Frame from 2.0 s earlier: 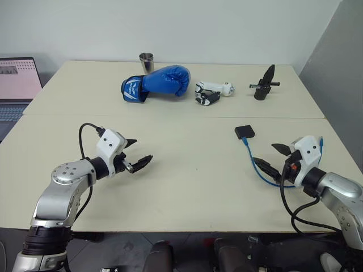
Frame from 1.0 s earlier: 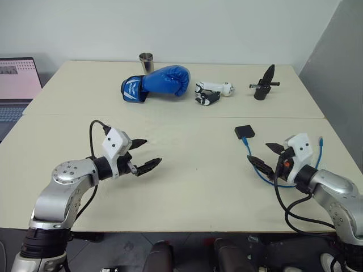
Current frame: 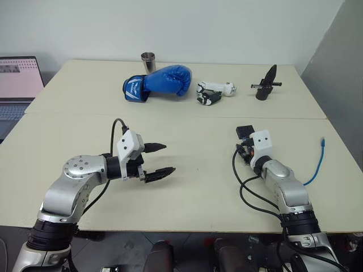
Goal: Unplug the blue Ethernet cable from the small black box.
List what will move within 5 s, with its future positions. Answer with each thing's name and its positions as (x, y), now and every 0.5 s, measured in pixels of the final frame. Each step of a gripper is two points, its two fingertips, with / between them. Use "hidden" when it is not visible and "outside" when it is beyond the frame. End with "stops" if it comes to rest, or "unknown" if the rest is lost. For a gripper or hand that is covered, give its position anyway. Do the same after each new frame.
small black box: (244, 132) (235, 134) (205, 138) (187, 142) (174, 146) (174, 148) (174, 150) (174, 150) (174, 150) (174, 150) (177, 154)
blue Ethernet cable: (284, 165) (284, 167) (268, 162) (258, 160) (250, 158) (251, 159) (250, 160) (248, 161) (247, 163) (247, 164) (248, 166)
left gripper: (167, 146)/(176, 168) (164, 151)/(174, 169) (170, 145)/(177, 158) (174, 143)/(178, 152) (178, 141)/(179, 147) (179, 144)/(180, 150) (180, 148)/(179, 152) (180, 148)/(179, 152) (180, 148)/(179, 152) (181, 149)/(180, 153) (184, 152)/(183, 157)
right gripper: (251, 141)/(237, 144) (242, 144)/(239, 147) (216, 143)/(215, 147) (202, 144)/(202, 149) (191, 144)/(192, 150) (194, 144)/(196, 163) (193, 147)/(189, 162) (191, 150)/(188, 160) (189, 152)/(187, 159) (188, 154)/(187, 158) (192, 158)/(190, 162)

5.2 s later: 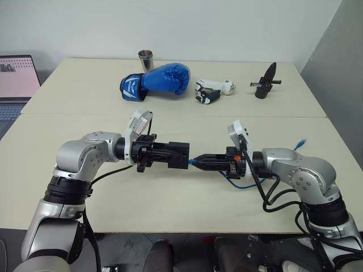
small black box: (179, 155) (177, 154) (176, 153) (176, 153) (176, 153) (176, 153) (174, 154) (170, 155) (170, 154) (149, 134) (134, 124)
blue Ethernet cable: (248, 167) (248, 166) (248, 166) (248, 165) (248, 165) (248, 165) (249, 167) (254, 164) (272, 155) (281, 152) (281, 152)
left gripper: (185, 154)/(184, 159) (184, 152)/(183, 158) (183, 151)/(182, 156) (183, 151)/(182, 156) (183, 151)/(182, 156) (183, 151)/(182, 156) (181, 152)/(180, 157) (176, 152)/(175, 158) (176, 149)/(175, 156) (153, 128)/(156, 135) (133, 121)/(141, 129)
right gripper: (193, 159)/(191, 164) (192, 157)/(189, 163) (192, 154)/(188, 163) (190, 154)/(187, 163) (190, 154)/(187, 164) (189, 156)/(187, 163) (194, 159)/(192, 163) (214, 147)/(212, 151) (240, 128)/(233, 132) (227, 130)/(218, 143) (217, 136)/(209, 154)

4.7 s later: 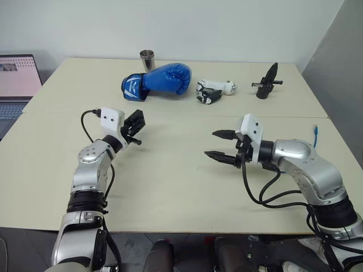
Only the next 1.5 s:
small black box: (135, 121) (133, 126) (132, 130) (131, 133)
left gripper: (137, 115)/(143, 121) (130, 125)/(140, 134) (122, 134)/(137, 147) (117, 140)/(135, 155)
right gripper: (212, 134)/(204, 152) (221, 137)/(213, 156) (229, 141)/(222, 159) (235, 143)/(227, 161)

